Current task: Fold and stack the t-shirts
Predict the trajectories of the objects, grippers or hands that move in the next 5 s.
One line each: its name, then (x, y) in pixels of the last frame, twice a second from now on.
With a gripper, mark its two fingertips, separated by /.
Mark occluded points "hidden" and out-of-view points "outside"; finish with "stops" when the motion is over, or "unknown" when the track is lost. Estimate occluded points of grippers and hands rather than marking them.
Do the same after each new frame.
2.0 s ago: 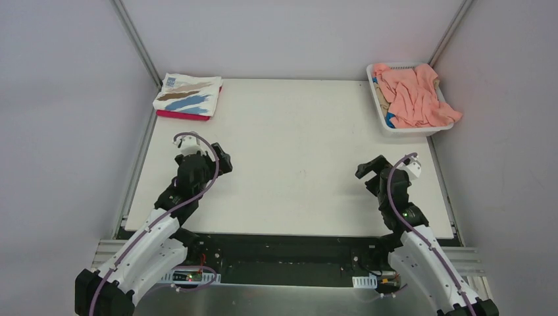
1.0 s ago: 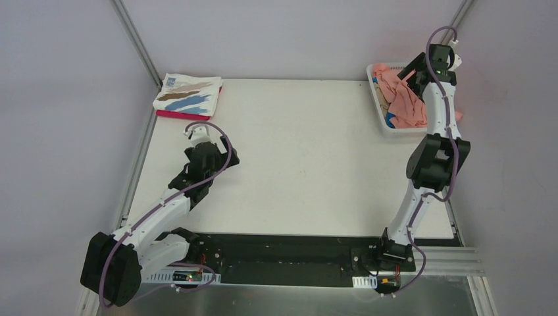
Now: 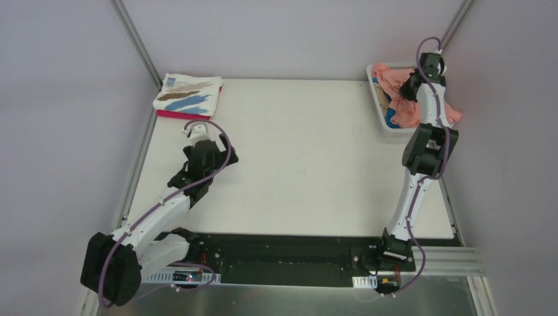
salmon pink t-shirt: (413, 98) (424, 63) (332, 85) (278, 137) (273, 166) (277, 165) (279, 164) (275, 163) (268, 153) (260, 138) (269, 150)
robot's left gripper: (210, 154)/(233, 147) (206, 151)/(229, 144) (202, 157)/(224, 148) (199, 164)/(221, 154) (205, 168)/(227, 159) (236, 169)/(257, 164) (249, 151)/(273, 146) (249, 157)/(249, 157) (219, 126)/(219, 126) (161, 99)/(161, 99) (173, 86)/(173, 86)
robot's right gripper: (409, 100)/(410, 100) (443, 37)/(444, 37) (358, 31)/(359, 32) (292, 89)/(292, 89) (296, 131)/(296, 132) (315, 137)/(339, 143) (322, 149)/(342, 155) (307, 163)/(320, 164) (327, 127)/(327, 127) (371, 106)/(371, 106) (371, 117)/(371, 117)

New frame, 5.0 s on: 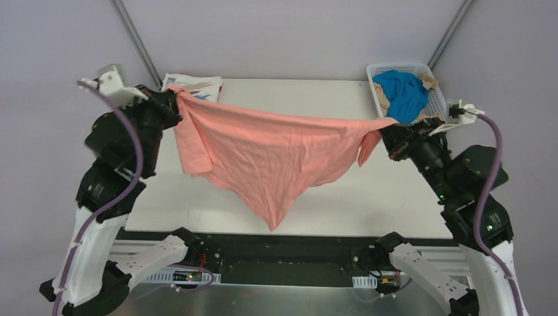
salmon pink t-shirt: (269, 150) (277, 153) (279, 152) (280, 152) (280, 152) (280, 152) (280, 152) (275, 152) stops
robot's left gripper: (172, 86)/(172, 86) (241, 110)/(241, 110) (241, 99)/(262, 96) (252, 133)/(277, 135) (263, 198)/(286, 202) (271, 201)/(280, 202) (264, 193)/(264, 193) (246, 173)/(246, 173) stops
robot's right gripper: (371, 117)/(371, 117) (351, 152)/(351, 152) (346, 137)/(366, 145) (359, 140)/(379, 154) (358, 145)/(378, 159) (358, 145)/(377, 160) (357, 148)/(376, 163) (341, 167)/(358, 179) (322, 171)/(340, 180) (314, 175)/(328, 180) (321, 180)/(329, 183)

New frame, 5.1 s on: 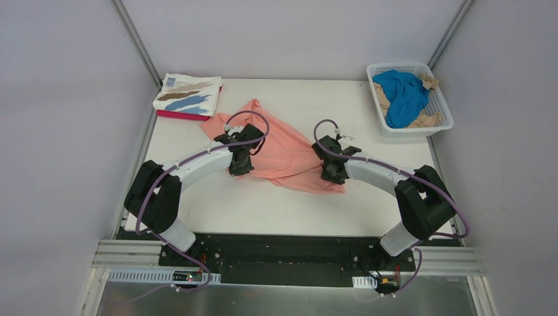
salmon pink t-shirt: (275, 152) (275, 152) (276, 152) (285, 149) (301, 134) (317, 144) (321, 190) (294, 187) (290, 181) (289, 177) (288, 176)
robot's left gripper: (244, 172)/(244, 172) (243, 171)/(243, 171) (242, 170)/(242, 170) (231, 150)/(231, 150) (201, 80)/(201, 80) (163, 87)/(163, 87) (189, 77)/(189, 77) (218, 118)/(218, 118) (224, 113)/(224, 113) (217, 103)/(234, 95) (226, 104)/(246, 95)
robot's right gripper: (323, 180)/(328, 182) (329, 183)/(331, 184) (331, 178)/(331, 178) (378, 167)/(378, 167) (418, 90)/(418, 90) (509, 81)/(509, 81) (467, 48)/(467, 48) (361, 98)/(361, 98) (351, 97)/(351, 97) (343, 88)/(360, 90) (335, 94)/(355, 102)

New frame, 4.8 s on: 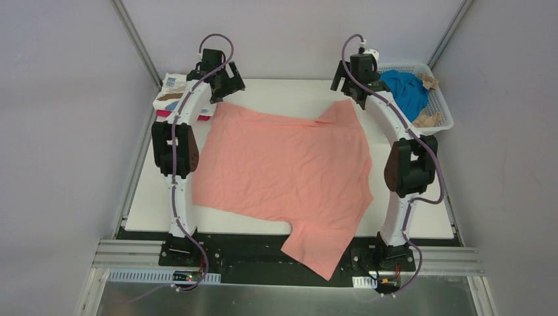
salmon pink t-shirt: (288, 176) (288, 176) (288, 176) (289, 170) (289, 167) (289, 167) (293, 163) (300, 158) stops
robot's left gripper: (224, 94)/(244, 85) (235, 145)/(256, 139) (227, 155)/(249, 149) (226, 155)/(248, 148) (226, 155)/(247, 148) (223, 149)/(245, 142) (211, 143)/(232, 134) (215, 142)/(235, 132) (211, 141)/(231, 129) (190, 196)/(208, 178) (195, 206)/(205, 192)
robot's right gripper: (341, 87)/(362, 93) (320, 112)/(335, 124) (317, 107)/(329, 122) (314, 90)/(323, 105) (296, 77)/(307, 88) (323, 108)/(341, 120) (332, 139)/(350, 150) (346, 128)/(363, 141) (343, 124)/(361, 135) (335, 148)/(356, 160) (332, 160)/(353, 171)

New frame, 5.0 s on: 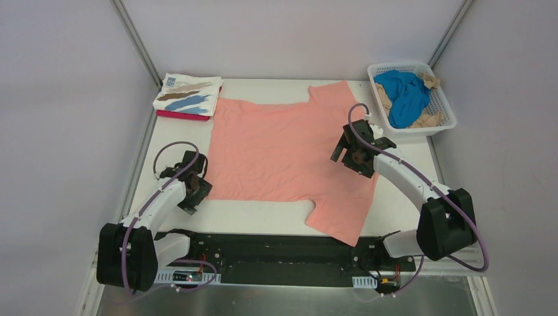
salmon pink t-shirt: (300, 155) (300, 155) (300, 155) (300, 155) (300, 155) (298, 160) (296, 160) (296, 152) (296, 148) stops
robot's left gripper: (195, 206)/(205, 193) (199, 201)/(204, 194) (204, 190)/(204, 190) (204, 190)/(204, 190) (204, 189)/(204, 189) (201, 204)/(201, 204) (203, 203)/(203, 203) (206, 178)/(206, 178) (203, 167)/(203, 167) (204, 164)/(204, 164) (193, 165)/(209, 147)
robot's right gripper: (333, 160)/(354, 172) (333, 172)/(355, 184) (321, 217)/(342, 221) (325, 235)/(337, 240) (327, 235)/(327, 235) (331, 239)/(331, 239) (333, 224)/(333, 224) (335, 174)/(335, 174) (339, 147)/(339, 147) (338, 143)/(338, 143) (331, 129)/(346, 138)

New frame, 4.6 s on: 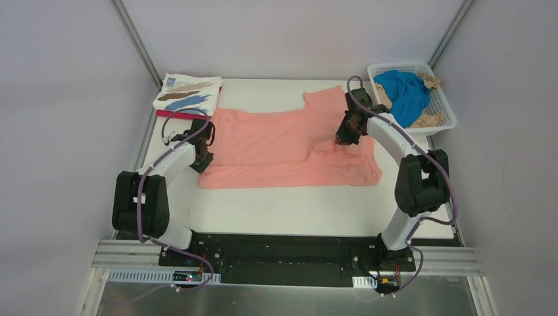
salmon pink t-shirt: (296, 144) (296, 144) (296, 144) (296, 144) (296, 144) (297, 150) (298, 169) (297, 179) stops
robot's left gripper: (202, 166)/(204, 163) (193, 162)/(210, 143) (209, 171)/(227, 155) (210, 179)/(229, 164) (216, 170)/(235, 155) (226, 164)/(244, 151) (223, 188)/(241, 173) (218, 200)/(235, 183) (212, 181)/(232, 166) (199, 137)/(219, 124) (197, 142)/(210, 134)
robot's right gripper: (338, 142)/(338, 142) (331, 126)/(349, 137) (311, 149)/(328, 160) (320, 115)/(338, 123) (324, 130)/(344, 139) (327, 161)/(346, 172) (330, 190)/(348, 205) (331, 200)/(348, 216) (337, 170)/(357, 184) (345, 115)/(366, 126) (343, 118)/(363, 129)

